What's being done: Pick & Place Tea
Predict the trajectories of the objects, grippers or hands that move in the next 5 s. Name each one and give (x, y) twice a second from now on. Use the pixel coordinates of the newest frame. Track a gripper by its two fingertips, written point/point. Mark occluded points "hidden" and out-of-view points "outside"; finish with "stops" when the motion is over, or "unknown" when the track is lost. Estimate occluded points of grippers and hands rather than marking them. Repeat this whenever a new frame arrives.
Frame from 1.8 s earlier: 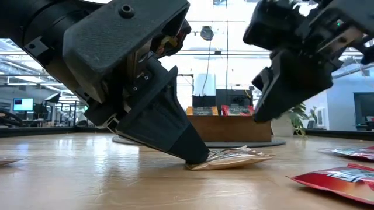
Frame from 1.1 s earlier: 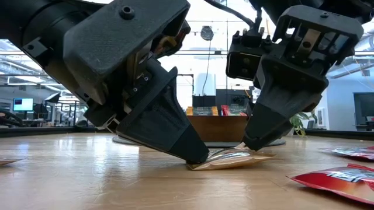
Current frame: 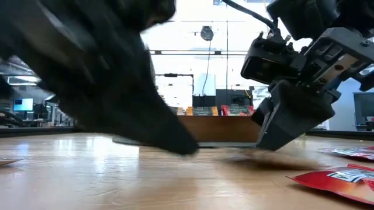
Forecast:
tan tea packet: (266, 157) (222, 92) (184, 48) (172, 88) (166, 109) (165, 118) (165, 118) (165, 118) (165, 118) hidden hidden
red strawberry tea packet: (354, 153) (354, 153) (354, 153) (354, 153) (354, 153) (354, 153) (354, 153) (354, 153) (348, 154) (316, 155) (278, 155)
robot's left gripper: (198, 154)/(199, 155) (139, 114)/(136, 114) (113, 121)/(109, 121) (85, 120)/(80, 121) (91, 123)/(87, 124) (90, 124)/(86, 125) (119, 88)/(115, 88) (256, 67)/(258, 65) (230, 111)/(232, 110) (224, 108)/(226, 108) (209, 145)/(210, 145)
robot's right gripper: (257, 162)/(257, 162) (237, 88)/(237, 88) (195, 25)/(195, 25) (177, 72)/(177, 72) (176, 103)/(176, 103) (175, 89)/(175, 89) (233, 29)/(231, 33) outside outside (288, 186)/(288, 186) (229, 163)/(229, 163)

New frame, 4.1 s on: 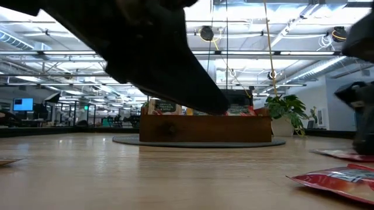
red strawberry tea packet: (347, 155) (309, 155) (270, 155) (239, 154) (235, 149) (235, 149) (235, 149) (237, 147) (240, 145) (236, 107) (244, 40)
robot's left gripper: (228, 111)/(229, 111) (223, 111)/(224, 110) (210, 156)/(212, 157) (227, 143)/(228, 144) (223, 205)/(225, 206) outside outside outside outside (219, 153)/(219, 157) outside
robot's right gripper: (366, 168)/(366, 168) (269, 179)/(269, 179) (228, 161)/(228, 161) (229, 162)/(229, 162) (225, 88)/(225, 89) (247, 104)/(245, 111) (251, 130)/(251, 145) (247, 139)/(245, 153) (252, 149)/(251, 152) (249, 138)/(249, 138) (257, 7)/(257, 7)

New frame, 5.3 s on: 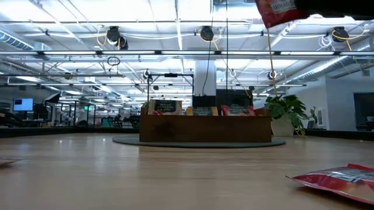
red strawberry tea packet: (277, 0) (261, 13) (253, 18) (246, 27) (235, 48) (230, 68) (228, 75) (229, 72) (234, 77) (242, 88) (244, 101)
robot's left gripper: outside outside (231, 16)/(241, 1) (232, 13)/(232, 13) (211, 43)/(211, 43) (210, 67)/(210, 67) (212, 66)/(212, 66) (214, 65)/(214, 64) (205, 61)/(210, 54) (183, 74)/(188, 64) (181, 70)/(186, 59)
robot's right gripper: (288, 1)/(288, 1) (272, 19)/(272, 19) (268, 22)/(268, 22) (266, 28)/(266, 28) (273, 5)/(263, 14) (236, 29)/(228, 41) (230, 45)/(223, 53) (227, 48)/(227, 48) (222, 52)/(222, 52) (242, 59)/(242, 59) (245, 81)/(245, 81)

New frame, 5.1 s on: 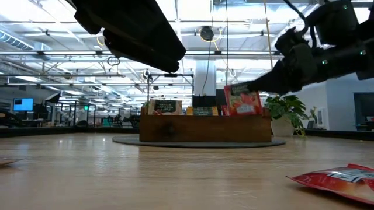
red strawberry tea packet: (244, 104) (241, 115) stops
tan tea packet: (5, 162) (5, 162) (5, 162) (5, 162) (5, 162) (4, 161) (4, 161) (9, 162) (24, 162) (83, 161) (85, 160)
robot's left gripper: (181, 70)/(186, 59) (179, 71)/(183, 60) (167, 64)/(169, 52) (152, 86)/(147, 79) outside outside outside outside outside (25, 190)/(25, 190) (19, 121)/(18, 121)
robot's right gripper: (245, 87)/(245, 87) (244, 106)/(244, 106) (241, 94)/(241, 96) (275, 45)/(258, 51) (312, 74)/(294, 75) (206, 80)/(206, 80) (213, 91)/(212, 91) (206, 74)/(205, 74) (208, 83)/(207, 84) (210, 88)/(209, 89) (203, 79)/(202, 79)

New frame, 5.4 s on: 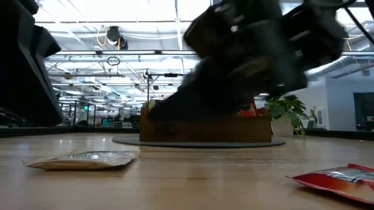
tan tea packet: (85, 160) (89, 160) (111, 160) (112, 159) (104, 159) (121, 154) (139, 150) (146, 145) (144, 75) (151, 59) (160, 55)
robot's left gripper: (62, 126)/(62, 126) (68, 162)/(67, 163) (72, 194)/(72, 195) (88, 167)/(88, 167) (83, 144)/(83, 144) (82, 160)/(82, 161) (95, 186)/(95, 186) (102, 181)/(101, 184) (97, 77)/(91, 70) outside (142, 37)/(144, 16)
robot's right gripper: (146, 116)/(146, 116) (147, 130)/(146, 137) (152, 142)/(152, 150) (163, 160)/(161, 164) (166, 166)/(165, 170) (175, 171)/(171, 175) (167, 164)/(164, 169) (161, 158)/(160, 159) (156, 108)/(156, 108) (188, 66)/(188, 66) (189, 85)/(189, 85)

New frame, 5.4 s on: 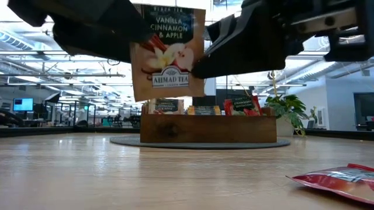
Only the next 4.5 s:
tan tea packet: (168, 52) (167, 67) (164, 67) (162, 68) (152, 87) (152, 92) (156, 93) (159, 95) (160, 69) (163, 80)
robot's left gripper: (147, 59)/(152, 38) (151, 62)/(151, 61) (147, 62)/(147, 62) (145, 62)/(145, 62) (129, 84)/(129, 84) (144, 89)/(144, 89) (144, 91)/(144, 91) (140, 89)/(139, 87) (96, 97)/(82, 87) (51, 66)/(46, 62)
robot's right gripper: (187, 73)/(187, 73) (187, 81)/(187, 81) (187, 81)/(186, 80) (208, 113)/(198, 110) (190, 31)/(180, 42) (181, 45)/(174, 56) (181, 50)/(177, 55) (175, 57)/(175, 57) (170, 43)/(170, 43) (173, 45)/(173, 45)

